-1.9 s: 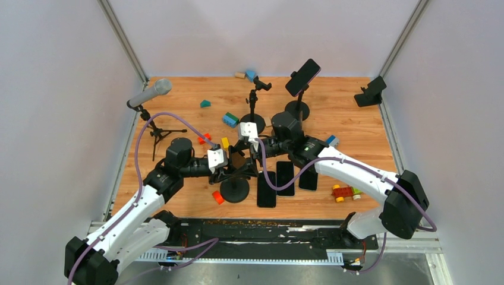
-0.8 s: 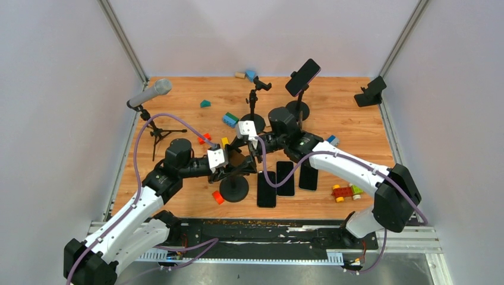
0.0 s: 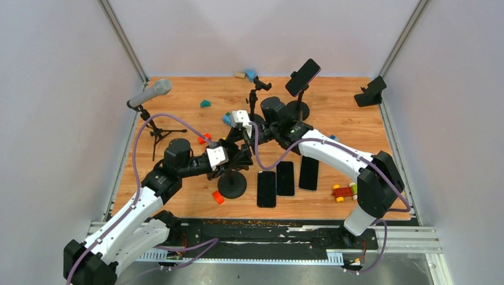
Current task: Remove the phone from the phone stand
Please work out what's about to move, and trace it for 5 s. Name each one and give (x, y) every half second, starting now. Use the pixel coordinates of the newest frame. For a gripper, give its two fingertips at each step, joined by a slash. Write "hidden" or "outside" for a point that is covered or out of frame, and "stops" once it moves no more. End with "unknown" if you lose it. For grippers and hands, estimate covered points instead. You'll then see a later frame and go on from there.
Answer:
black phone stand with round base: (233, 174) (233, 172) (233, 170) (234, 167) (235, 163) (235, 155) (237, 155) (239, 162) (241, 170) stops
dark glossy phone: (232, 150) (232, 147) (232, 143) (239, 136) (244, 128) (247, 123) (247, 125) (246, 135) (245, 145) stops
robot's left gripper: (234, 160)/(236, 168) (234, 160)/(236, 167) (234, 158)/(237, 166) (234, 157)/(236, 165) (245, 176)/(245, 178) (245, 189)/(245, 189) (241, 177)/(241, 177) (237, 173)/(237, 173) (232, 162)/(234, 169) (233, 157)/(237, 172) (235, 152)/(240, 168)
robot's right gripper: (228, 161)/(224, 143) (230, 159)/(224, 143) (229, 156)/(223, 140) (229, 154)/(225, 138) (241, 133)/(239, 116) (242, 126)/(241, 108) (242, 141)/(239, 122) (242, 153)/(239, 133) (241, 158)/(238, 139) (238, 160)/(235, 141) (236, 166)/(232, 146)

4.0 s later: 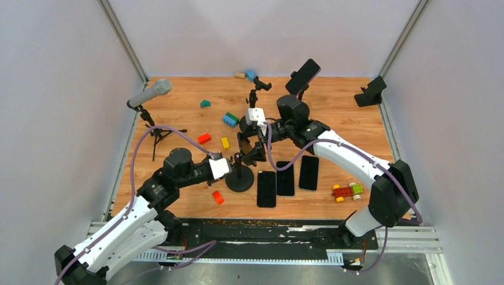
dark glossy phone: (245, 146) (245, 147) (245, 148) (246, 150) (246, 151) (246, 152) (246, 153) (247, 155) stops
robot's left gripper: (232, 161)/(234, 169) (233, 156)/(237, 171) (235, 153)/(240, 168) (239, 156)/(243, 168) (244, 160)/(246, 167) stops
robot's right gripper: (241, 158)/(237, 139) (238, 160)/(235, 141) (236, 166)/(232, 146) (238, 169)/(233, 149) (240, 168)/(235, 148) (241, 170)/(236, 149) (240, 174)/(235, 150) (241, 173)/(237, 149) stops

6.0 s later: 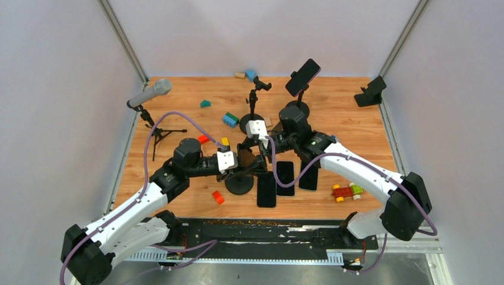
dark glossy phone: (247, 158) (243, 155) (240, 150) (239, 145) (239, 142) (240, 145) (242, 147) (245, 147) stops
robot's left gripper: (246, 163)/(247, 170) (245, 163)/(246, 170) (243, 160)/(245, 167) (241, 155)/(243, 162) (240, 153)/(242, 161) (242, 156)/(244, 163) (244, 158)/(246, 166) (248, 158)/(249, 166) (248, 153)/(251, 167) (249, 152)/(252, 163) (249, 152)/(251, 161)
robot's right gripper: (241, 170)/(238, 150) (239, 168)/(237, 148) (237, 162)/(234, 144) (234, 155)/(230, 139) (234, 153)/(230, 138) (239, 156)/(233, 140) (243, 158)/(236, 142) stops

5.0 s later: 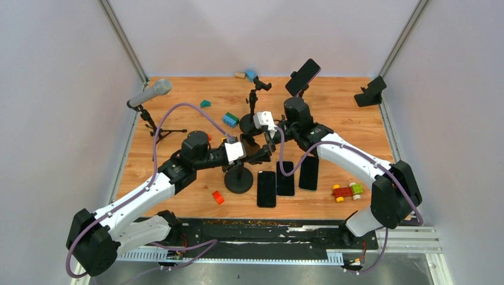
dark glossy phone: (250, 146) (248, 150) (247, 154) (246, 148) (244, 141) (244, 141) (248, 145) (257, 152) (260, 155) stops
robot's left gripper: (249, 152)/(251, 161) (247, 158)/(249, 166) (248, 161)/(248, 170) (247, 158)/(248, 167) (245, 154)/(247, 162) (245, 153)/(247, 161) (249, 155)/(251, 163) (255, 162)/(256, 170) (258, 161)/(260, 169) (256, 157)/(261, 181) (257, 163)/(259, 173)
robot's right gripper: (244, 159)/(239, 140) (241, 164)/(239, 145) (239, 166)/(242, 148) (240, 159)/(240, 142) (238, 151)/(237, 136) (239, 150)/(237, 135) (246, 153)/(241, 137) (254, 160)/(248, 144) (253, 165)/(249, 146) (249, 166)/(245, 146) (251, 173)/(244, 153)

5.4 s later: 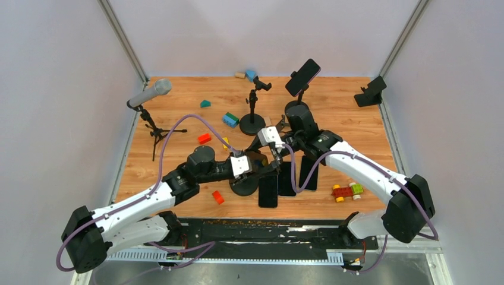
robot's right gripper: (251, 175)/(244, 155) (254, 177)/(253, 152) (266, 153)/(281, 132) (265, 168)/(268, 140) (255, 177)/(248, 150) (252, 182)/(244, 154) (252, 180)/(245, 154) (253, 180)/(246, 155) (253, 178)/(247, 157) (252, 176)/(247, 155) (248, 169)/(243, 152)

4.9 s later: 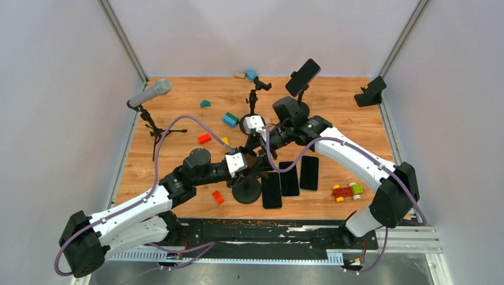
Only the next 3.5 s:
dark glossy phone: (251, 160) (249, 157) (247, 155) (249, 157) (252, 160) (256, 164) (259, 168) (261, 172)
robot's left gripper: (254, 168)/(256, 176) (253, 167)/(255, 175) (251, 165)/(254, 173) (250, 164)/(253, 173) (253, 169)/(255, 178) (256, 173)/(257, 182) (258, 174)/(260, 183) (260, 177)/(261, 185)
robot's right gripper: (248, 170)/(243, 152) (246, 168)/(241, 152) (243, 164)/(239, 148) (243, 163)/(238, 147) (250, 168)/(243, 150) (256, 172)/(247, 154) (257, 177)/(249, 158) (257, 185)/(249, 165)

